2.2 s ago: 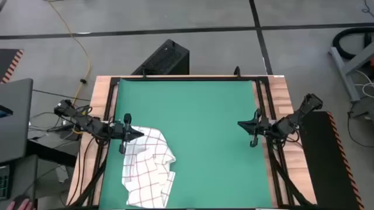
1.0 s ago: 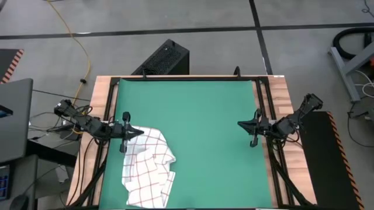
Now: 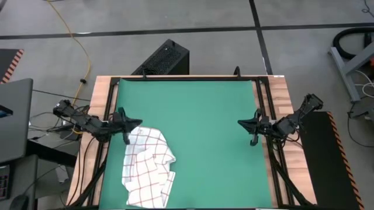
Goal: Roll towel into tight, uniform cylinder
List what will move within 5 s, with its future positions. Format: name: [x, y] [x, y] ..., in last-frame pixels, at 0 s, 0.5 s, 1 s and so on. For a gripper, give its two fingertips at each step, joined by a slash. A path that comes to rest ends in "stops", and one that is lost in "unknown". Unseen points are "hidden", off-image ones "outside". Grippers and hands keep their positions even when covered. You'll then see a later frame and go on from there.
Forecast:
white towel with red checks: [147, 167] [147, 167] [147, 167] [147, 167] [147, 167] [147, 167] [147, 167] [151, 167] [166, 149] [173, 146] [174, 151]
robot's left gripper: [142, 121]/[142, 121] [146, 124]/[147, 127] [144, 123]/[145, 126] [139, 119]/[139, 122] [140, 120]/[141, 123] [138, 126]/[139, 129] [138, 131]/[138, 131] [147, 124]/[147, 124] [169, 122]/[169, 122] [157, 145]/[157, 145] [147, 173]/[147, 173]
robot's right gripper: [237, 122]/[237, 121] [236, 121]/[237, 118] [236, 124]/[237, 117] [236, 124]/[237, 118] [236, 124]/[237, 118] [236, 124]/[237, 118] [236, 124]/[237, 118] [236, 123]/[237, 117] [231, 124]/[232, 118] [211, 134]/[212, 127] [184, 149]/[182, 142]

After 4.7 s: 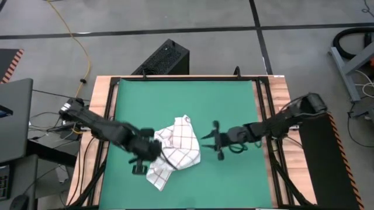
white towel with red checks: [174, 150] [174, 151] [174, 151] [174, 152] [174, 152] [174, 152] [177, 150] [177, 141] [173, 109] [177, 100] [178, 89]
robot's left gripper: [152, 157]/[152, 157] [142, 176]/[142, 176] [143, 175]/[143, 175] [143, 174]/[143, 174] [144, 174]/[144, 174] [144, 174]/[144, 174] [143, 174]/[143, 174] [146, 163]/[146, 163] [141, 118]/[141, 118] [120, 85]/[120, 85] [128, 85]/[128, 85]
robot's right gripper: [201, 145]/[200, 138] [177, 135]/[175, 129] [174, 117]/[174, 111] [181, 120]/[181, 114] [177, 124]/[175, 119] [176, 129]/[173, 124] [183, 127]/[182, 126] [180, 114]/[180, 114] [191, 80]/[191, 79] [210, 59]/[210, 58] [211, 65]/[211, 64]

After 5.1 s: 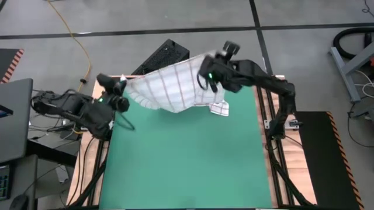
white towel with red checks: [176, 86] [175, 49] [227, 61] [222, 93] [218, 120] [218, 129] stops
robot's left gripper: [127, 79]/[127, 79] [91, 13]/[91, 13] [123, 35]/[123, 35] [161, 105]/[161, 106] [176, 125]/[175, 125] [190, 139]/[188, 142] [208, 123]/[205, 127] [204, 108]/[201, 111] [205, 114]/[203, 117] stops
robot's right gripper: [217, 53]/[217, 52] outside [252, 9]/[252, 8] [218, 91]/[218, 90] [216, 169]/[216, 169] [221, 182]/[222, 182] [219, 186]/[220, 185] [222, 185]/[222, 185] stops

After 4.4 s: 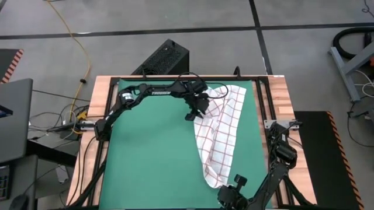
white towel with red checks: [218, 130] [217, 130] [216, 129] [214, 129] [209, 132] [203, 136] [203, 138] [203, 139] [203, 139] [203, 139] [199, 137]
robot's left gripper: [206, 114]/[204, 117] [206, 116]/[205, 119] [204, 121]/[203, 121] [190, 116]/[189, 116] [157, 131]/[157, 131] [149, 149]/[149, 149] [149, 152]/[148, 156] [162, 144]/[161, 148] [166, 145]/[164, 147] [161, 146]/[159, 148] [156, 146]/[156, 146]
robot's right gripper: [223, 186]/[223, 186] [223, 187]/[223, 186] [223, 187]/[223, 186] [220, 174]/[220, 173] [216, 161]/[217, 161] [219, 175]/[219, 175] [215, 183]/[215, 183] stops

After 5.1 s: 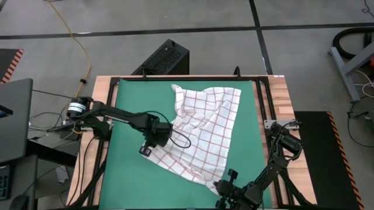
white towel with red checks: [198, 137] [191, 126] [185, 115] [182, 120] [178, 117] [174, 113] [170, 113] stops
robot's left gripper: [156, 145]/[156, 145] [151, 143]/[151, 143] [148, 106]/[148, 106] [145, 112]/[145, 112] [132, 150]/[132, 150] [128, 74]/[128, 74] [138, 78]/[138, 78] [140, 91]/[141, 95] [141, 114]/[140, 121] [142, 135]/[140, 141] [143, 138]/[142, 144]
robot's right gripper: [213, 183]/[213, 183] [207, 169]/[208, 169] [210, 111]/[210, 111] [217, 109]/[218, 109] [207, 147]/[207, 147] [215, 43]/[216, 42] [211, 63]/[211, 63] [205, 75]/[207, 70] [194, 111]/[193, 103] [192, 149]/[191, 142] [193, 153]/[192, 146]

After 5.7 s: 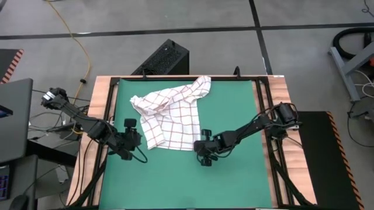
white towel with red checks: [171, 115] [177, 119] [178, 120] [178, 119] [180, 119] [187, 116] [188, 101] [209, 82] [234, 90] [221, 103] [218, 107]
robot's left gripper: [143, 137]/[142, 143] [152, 141]/[150, 147] [160, 153]/[158, 159] [161, 151]/[160, 153] [160, 141]/[160, 142] [150, 122]/[150, 122] [132, 81]/[132, 81] [101, 39]/[101, 39] [136, 76]/[136, 76] [164, 115]/[164, 115] [176, 124]/[176, 128]
robot's right gripper: [200, 149]/[200, 149] [207, 155]/[207, 155] [208, 156]/[208, 155] [208, 156]/[208, 156] [209, 145]/[209, 145] [219, 113]/[219, 113] [235, 73]/[235, 73] [277, 25]/[277, 25] [239, 50]/[239, 50] [208, 103]/[208, 103] [204, 108]/[204, 108]

